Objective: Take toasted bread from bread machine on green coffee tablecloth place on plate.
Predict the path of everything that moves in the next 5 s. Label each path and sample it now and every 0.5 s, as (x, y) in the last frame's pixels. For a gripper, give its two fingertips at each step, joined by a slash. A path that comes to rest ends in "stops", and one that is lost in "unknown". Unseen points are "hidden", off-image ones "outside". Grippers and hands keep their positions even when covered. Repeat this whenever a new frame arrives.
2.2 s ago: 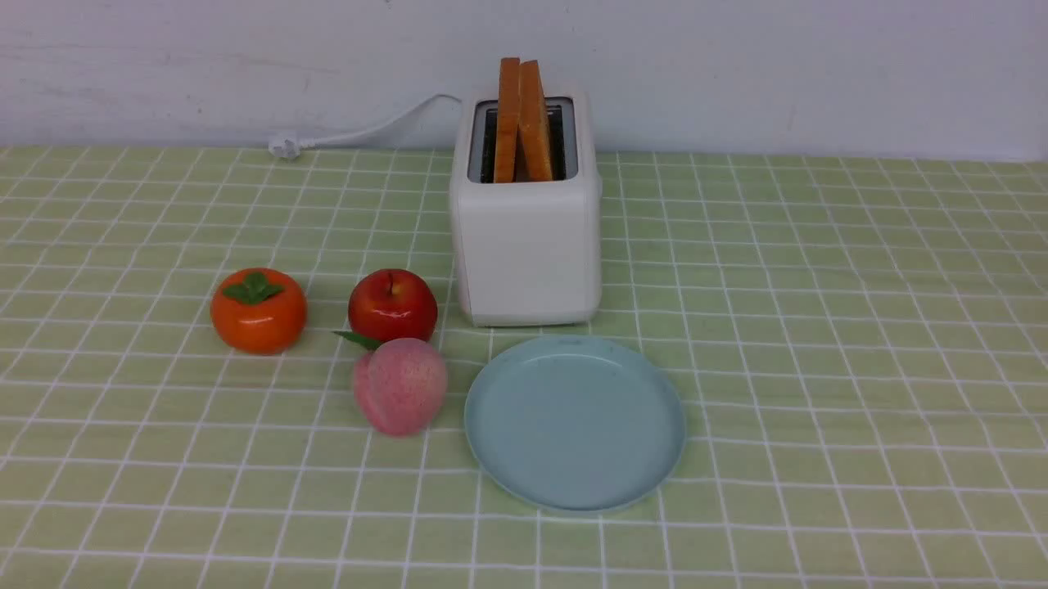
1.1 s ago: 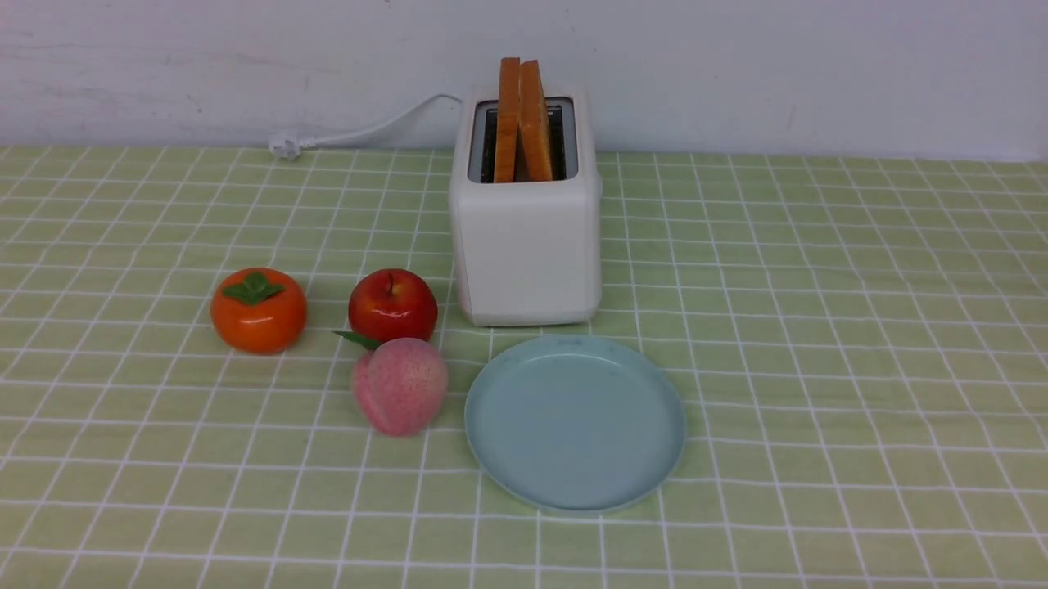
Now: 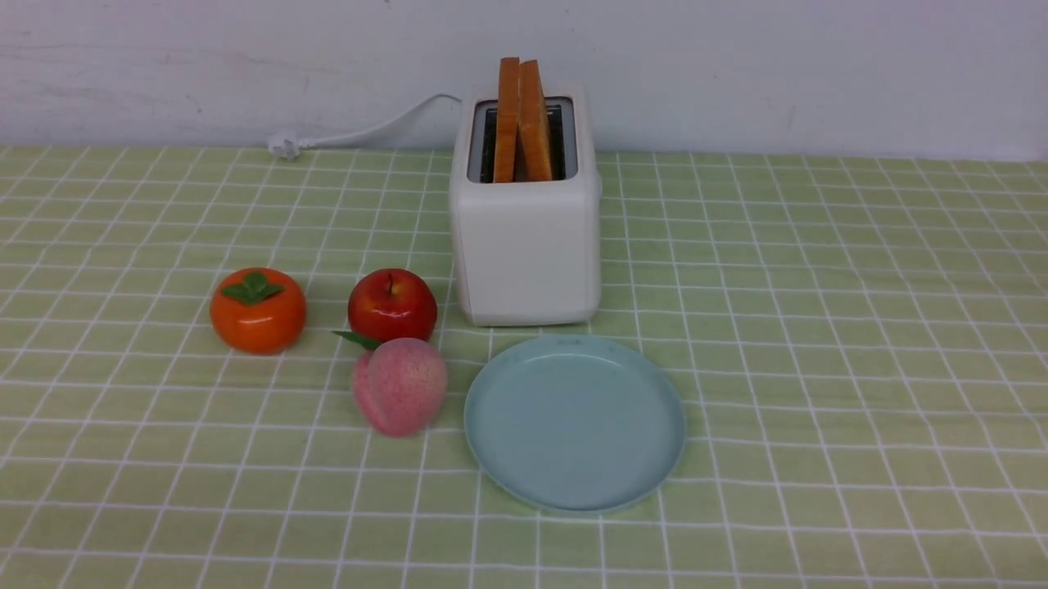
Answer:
toasted bread slice: (508, 129) (508, 129) (508, 129) (508, 129) (508, 129) (507, 128) (507, 127) (506, 125) (500, 83) (539, 161) (611, 336)
robot's left gripper: outside (230, 299)/(230, 299) (439, 193)/(441, 193) (464, 172)/(508, 174) (450, 151)/(492, 153) (488, 137)/(528, 142) (486, 149)/(524, 154) (500, 127)/(534, 130) (503, 109)/(514, 109) outside (581, 300)/(594, 299)
robot's right gripper: outside outside outside outside outside outside (1040, 334)/(1046, 331) (1038, 330)/(1045, 327) (1037, 331)/(1045, 328) (1017, 360)/(1019, 359) (981, 488)/(982, 487)

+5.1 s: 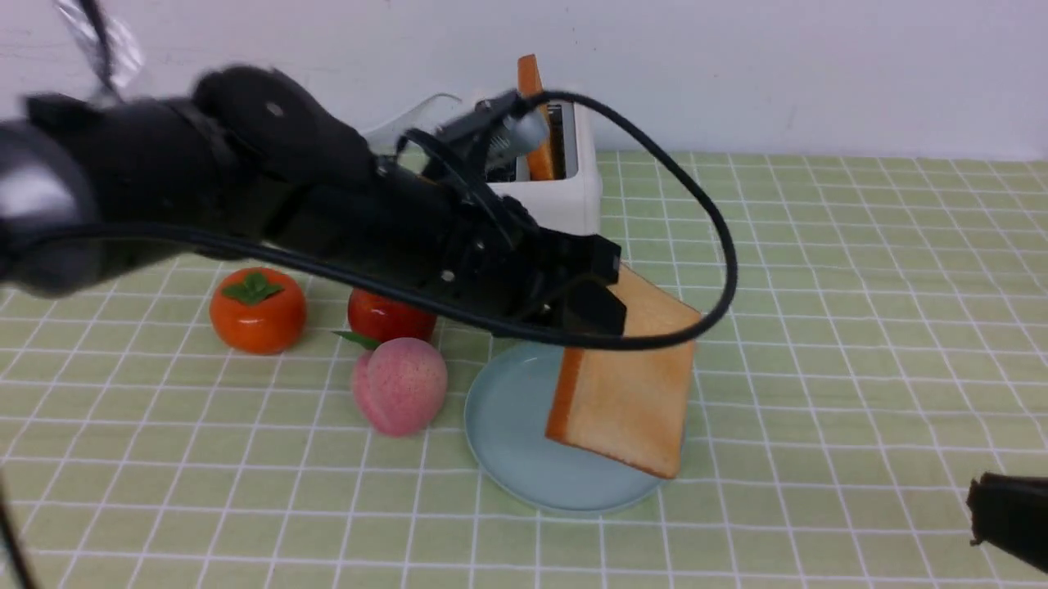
toasted bread slice: (626, 371) (606, 413) (577, 428) (562, 442) stops
toasted bread slice: (535, 124) (535, 124) (535, 124) (538, 124) (545, 124) (552, 123) (561, 101) (650, 97) (640, 276) (593, 391) (610, 410)
robot's left gripper: (607, 323)/(619, 321) (583, 366)/(611, 360) (441, 336)/(507, 326) (349, 261)/(349, 261) (180, 429)/(180, 429) (177, 415)/(177, 415) (179, 418)/(179, 418) (177, 418)/(177, 418) (178, 421)/(178, 421) (183, 436)/(183, 436) (180, 439)/(180, 440)
robot's right gripper: (977, 509)/(979, 508) (967, 554)/(968, 552) (967, 554)/(968, 552) (885, 354)/(887, 354) (585, 140)/(608, 134) (518, 107)/(580, 90) (554, 112)/(571, 108) outside (615, 311)/(630, 308) (595, 343)/(617, 349) (842, 251)/(898, 254)

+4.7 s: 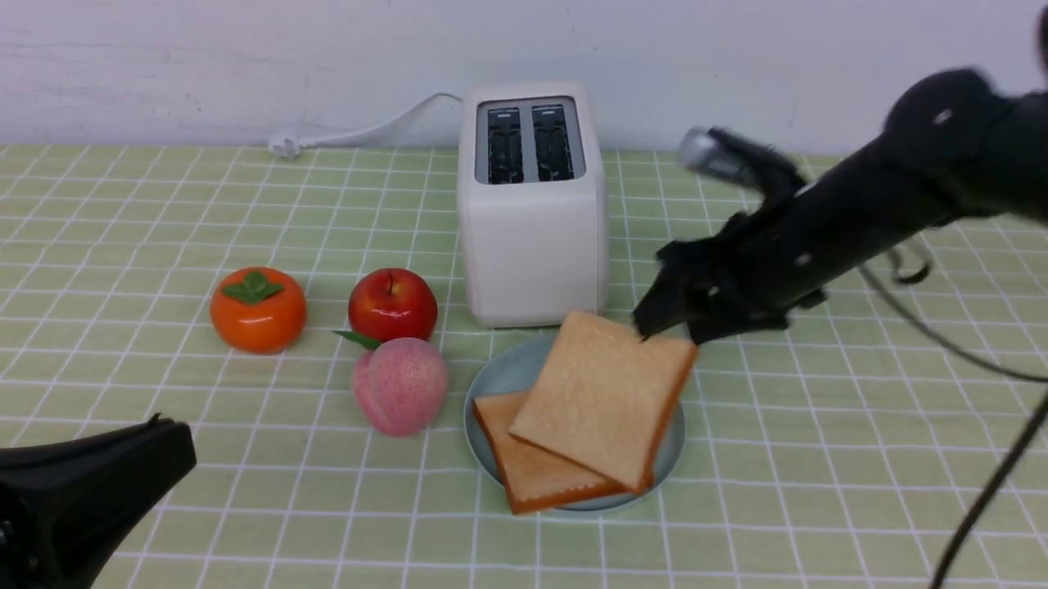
toasted bread slice: (603, 401) (615, 416) stops
robot's left gripper: (185, 440)/(185, 440) (104, 430)/(105, 430) (130, 571)/(132, 572) outside outside outside outside outside (77, 574)/(77, 574) outside outside
robot's right gripper: (638, 321)/(685, 330) (1016, 302)/outside outside outside outside outside outside stops

